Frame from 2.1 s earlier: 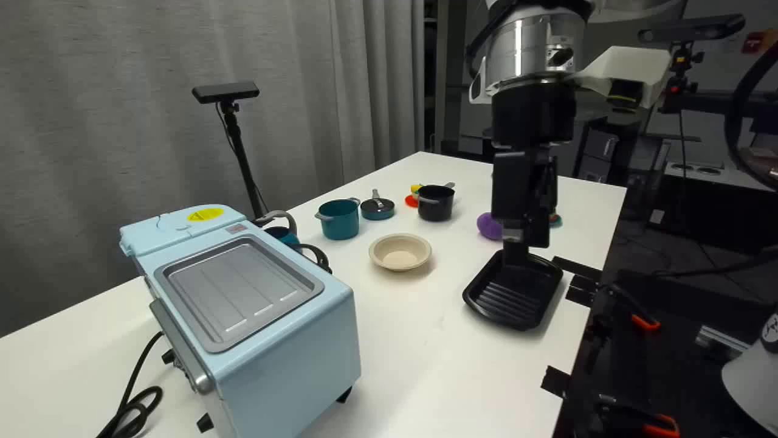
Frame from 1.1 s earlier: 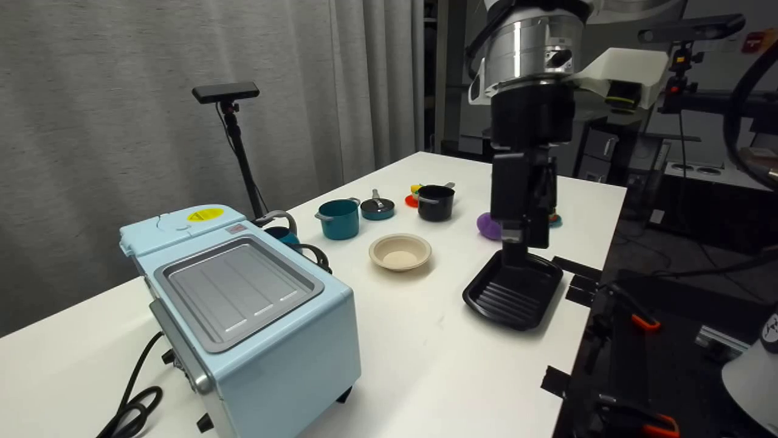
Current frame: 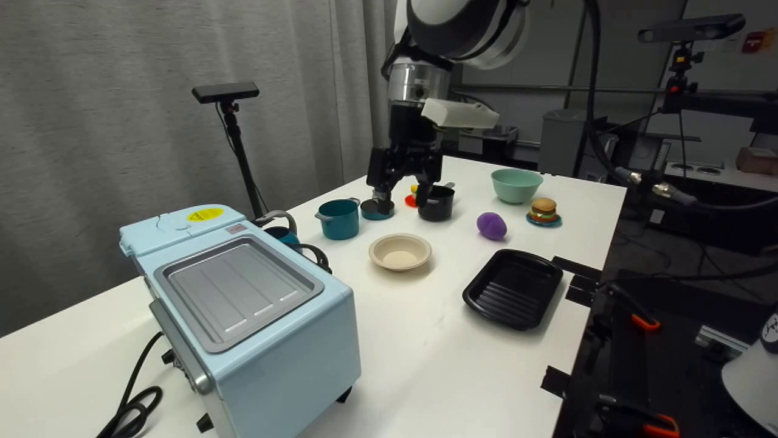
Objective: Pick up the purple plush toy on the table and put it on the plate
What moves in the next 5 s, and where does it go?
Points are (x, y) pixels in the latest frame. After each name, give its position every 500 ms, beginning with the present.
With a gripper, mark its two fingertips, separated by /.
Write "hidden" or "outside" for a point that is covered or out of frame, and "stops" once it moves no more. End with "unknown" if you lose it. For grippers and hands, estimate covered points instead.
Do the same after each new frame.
beige plate: (400, 253) (400, 253) (400, 253) (400, 253) (401, 252) (407, 246) (408, 240) (412, 249) (419, 255) (426, 261) (437, 264)
gripper: (420, 205)/(386, 213) (399, 211)/(367, 219) (401, 222)/(373, 231) (406, 233)/(379, 242) (418, 235)/(391, 244) (433, 232)/(406, 240) (440, 242)/(413, 251) (452, 249)/(424, 259) (462, 255)/(434, 266) (478, 250)/(450, 262) (497, 242)/(469, 253)

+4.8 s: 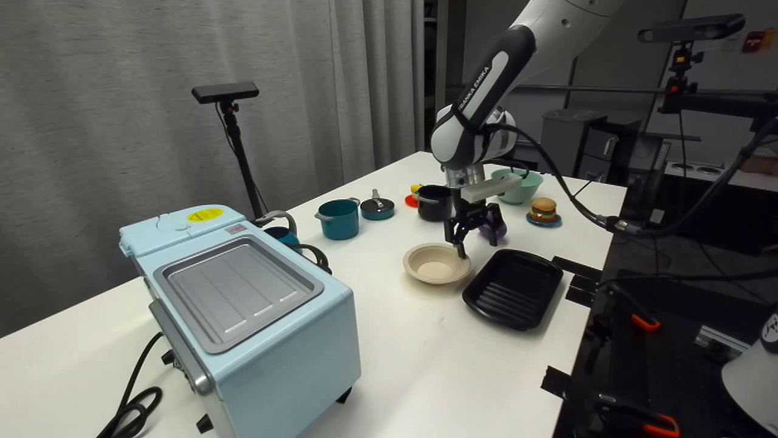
purple plush toy: (491, 226) (491, 226) (491, 226) (491, 226) (491, 226) (491, 226) (492, 224) (493, 222) (476, 219) (455, 216) (435, 217)
gripper: (493, 244)/(464, 255) (498, 235)/(470, 247) (489, 208)/(461, 218) (488, 195)/(460, 202) (499, 199)/(471, 207) (496, 209)/(469, 217) (499, 214)/(471, 222) (503, 216)/(484, 222) (482, 207)/(474, 209) (452, 194)/(445, 196) (436, 212)/(430, 215)

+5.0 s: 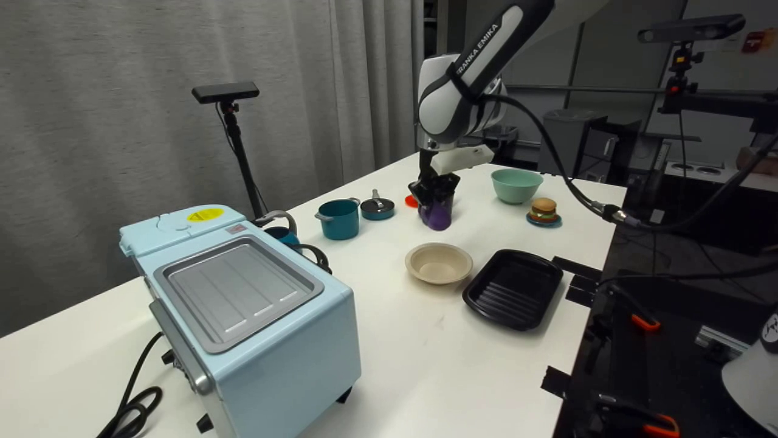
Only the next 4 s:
purple plush toy: (435, 217) (440, 238) (443, 254) (442, 262) stops
gripper: (436, 212)/(430, 215) (440, 234)/(434, 236) (443, 250)/(437, 253) (447, 257)/(434, 265) (447, 250)/(422, 267) (444, 236)/(419, 252) (449, 224)/(425, 242) stops

